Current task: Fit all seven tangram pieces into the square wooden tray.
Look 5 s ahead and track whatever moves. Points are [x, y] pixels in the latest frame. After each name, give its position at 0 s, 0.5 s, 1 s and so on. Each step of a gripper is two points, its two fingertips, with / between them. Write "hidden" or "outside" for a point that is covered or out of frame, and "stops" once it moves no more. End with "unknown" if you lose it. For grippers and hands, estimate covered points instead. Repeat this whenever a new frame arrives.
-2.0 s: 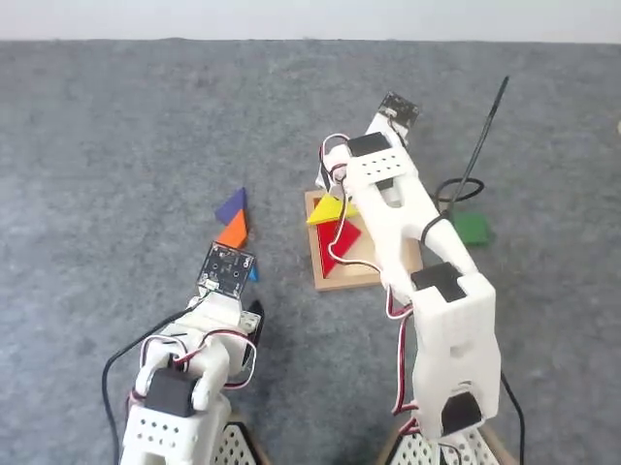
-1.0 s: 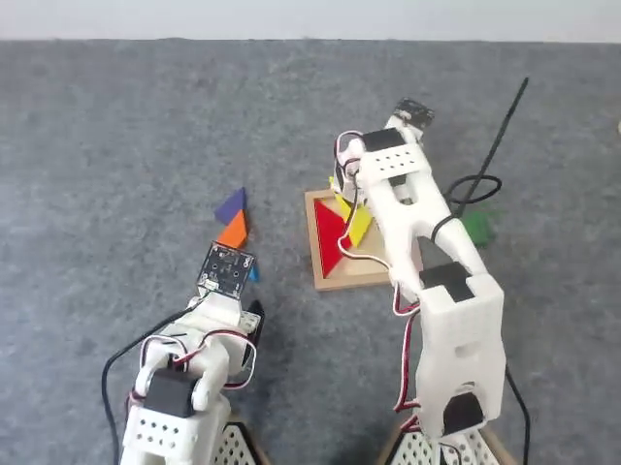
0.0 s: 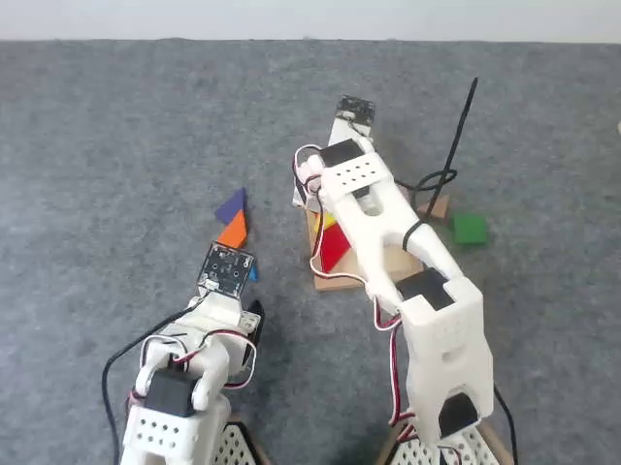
yellow triangle: [335, 206] hidden hidden [337, 209] [339, 207] [345, 206] [348, 206] hidden [361, 207] stops
right gripper: [331, 208]/[347, 212] [325, 217]/[342, 215] [323, 218]/[339, 212] [323, 209]/[338, 200] [348, 202]/[362, 192] [374, 200]/[387, 190] [368, 198]/[381, 189] [344, 222]/[357, 214] [378, 221]/[391, 214] [429, 226]/[442, 220] [480, 231]/[493, 227]

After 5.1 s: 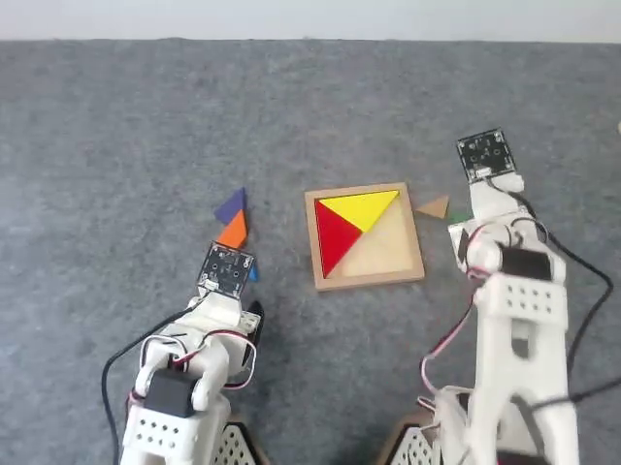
left gripper: [246, 302]/[257, 302] [246, 302]/[257, 302] [246, 302]/[257, 302] [246, 302]/[257, 302] [246, 302]/[257, 302] [174, 249]/[185, 247] [193, 231]/[206, 236] [222, 237]/[246, 253] [229, 241]/[255, 260] [227, 238]/[252, 255] [224, 233]/[249, 248]
right gripper: [490, 232]/[504, 229] [493, 228]/[506, 228] [469, 240]/[482, 239] [466, 248]/[479, 246] [481, 267]/[494, 266] [501, 285]/[513, 285] [513, 292]/[525, 293] stops

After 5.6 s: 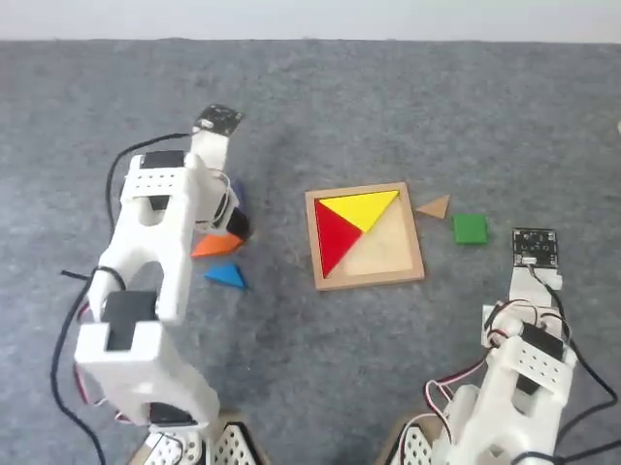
orange parallelogram: [219, 243] [221, 243] [222, 243] [222, 243] [214, 243] [212, 243] [215, 246] [214, 246] [214, 248] [205, 244] [198, 241]
small blue triangle: [227, 276] [227, 276] [227, 276] [227, 276] [227, 276] [227, 276] [227, 276] [224, 277] [212, 283] [207, 286] [207, 286]
left gripper: [221, 227]/[244, 239] [221, 232]/[245, 246] [221, 238]/[245, 253] [219, 240]/[243, 256] [211, 232]/[234, 247] [207, 239]/[231, 256] [212, 237]/[236, 257] [208, 233]/[231, 252] [207, 240]/[230, 261] [198, 226]/[220, 245] [191, 224]/[213, 241]

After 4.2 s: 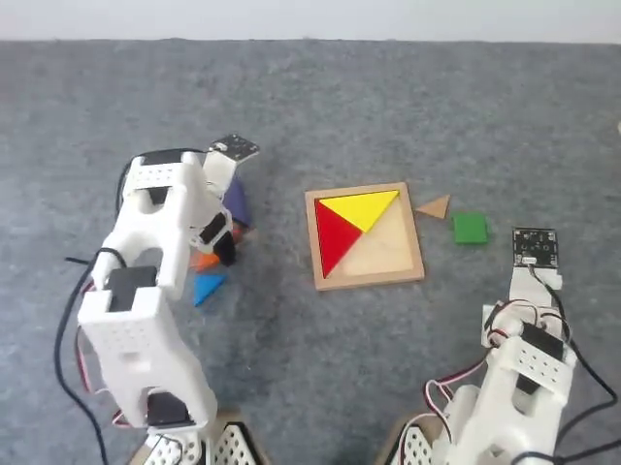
orange parallelogram: [214, 249] [198, 241] [198, 241] [199, 242] [203, 244] [207, 246] [209, 247] [214, 248] [222, 250] [229, 244] [301, 225]
left gripper: [207, 242]/[230, 264] [192, 216]/[213, 232] [190, 230]/[213, 247] [193, 235]/[217, 251] [200, 240]/[220, 254] [205, 235]/[226, 246] [208, 235]/[233, 246] [212, 241]/[237, 254] [217, 242]/[238, 256] [225, 237]/[245, 250] [299, 218]/[317, 231]
right gripper: [516, 292]/[528, 293] [516, 292]/[528, 293] [516, 292]/[528, 293] [516, 292]/[528, 293] [516, 292]/[528, 293] [516, 292]/[528, 293] [516, 292]/[528, 293] [516, 292]/[528, 293] [516, 292]/[528, 293] [516, 292]/[528, 293] [568, 321]/[579, 325]

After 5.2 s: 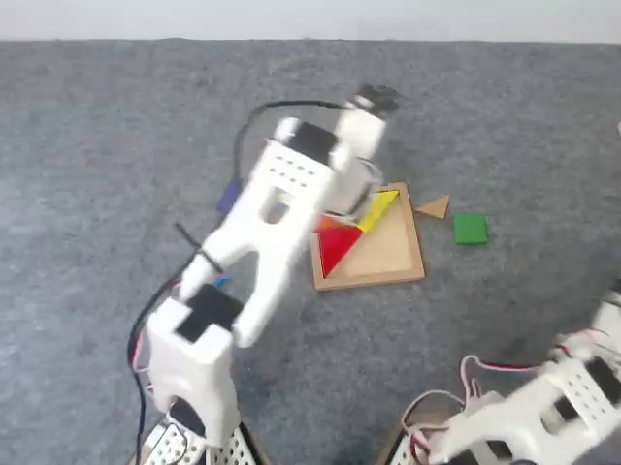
orange parallelogram: [336, 219] [372, 226] [390, 232] [389, 232] [387, 232] [388, 232] [389, 232] [395, 231] [398, 222] [397, 225] [393, 217]
left gripper: [333, 212]/[351, 225] [374, 219]/[393, 231] [387, 224]/[407, 236] [349, 222]/[368, 235] [311, 221]/[330, 233] [330, 228]/[346, 240] [363, 237]/[377, 248] [389, 239]/[402, 250] [406, 204]/[418, 214] [392, 232]/[404, 242] [396, 221]/[408, 231]

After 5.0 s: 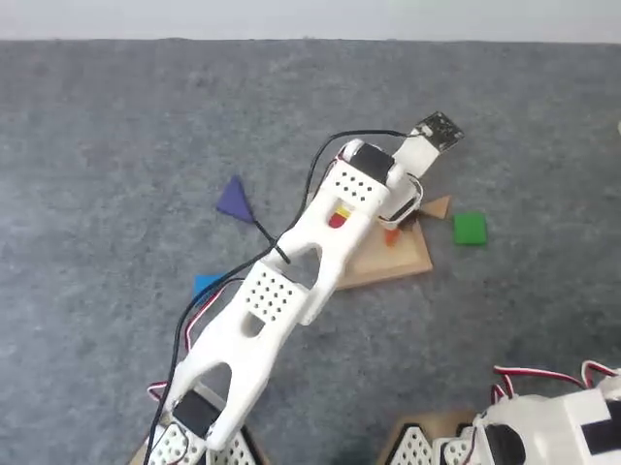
small tan triangle: [436, 207] [436, 207] [436, 207] [436, 207] [436, 207] [436, 207] [436, 207] [435, 205] [430, 194] stops
green square: [471, 229] [471, 229] [471, 229] [471, 229] [471, 229] [471, 229] hidden [461, 216] [461, 207] [483, 211] hidden
left gripper: [396, 221]/[408, 231] [393, 187]/[405, 196] [291, 168]/[305, 176] [240, 180]/[255, 187] [223, 213]/[237, 217] [207, 245]/[220, 248] stops
right gripper: outside outside outside outside outside [460, 201]/[476, 193] [440, 198]/[459, 209] [436, 195]/[456, 206] [444, 193]/[464, 202] [470, 201]/[489, 211] [434, 176]/[454, 185]

